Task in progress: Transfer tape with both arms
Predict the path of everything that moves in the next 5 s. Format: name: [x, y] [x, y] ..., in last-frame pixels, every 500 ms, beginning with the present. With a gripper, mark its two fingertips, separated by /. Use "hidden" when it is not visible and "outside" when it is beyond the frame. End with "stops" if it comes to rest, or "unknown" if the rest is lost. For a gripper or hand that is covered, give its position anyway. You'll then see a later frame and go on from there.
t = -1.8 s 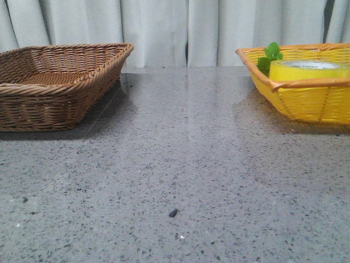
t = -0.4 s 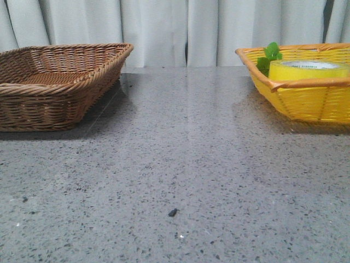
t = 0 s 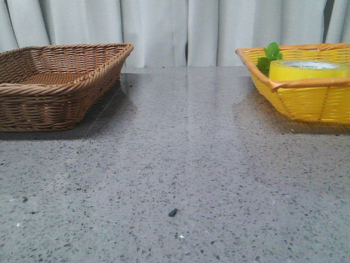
yellow tape roll: [310, 84] [310, 84] [310, 84] [310, 84] [310, 84] [310, 84] hidden [175, 90] [172, 92] stops
right gripper: outside outside outside outside outside [276, 70]/[305, 70] outside [145, 65]/[173, 65] outside outside outside

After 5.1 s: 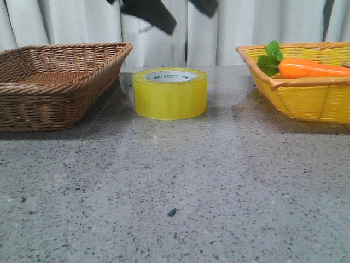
yellow tape roll: [170, 94] [170, 94] [181, 42] hidden [16, 73] [18, 80] stops
left gripper: [172, 33]/[212, 16] [175, 72]/[209, 68] outside outside [30, 35]/[55, 34] outside outside outside outside outside outside

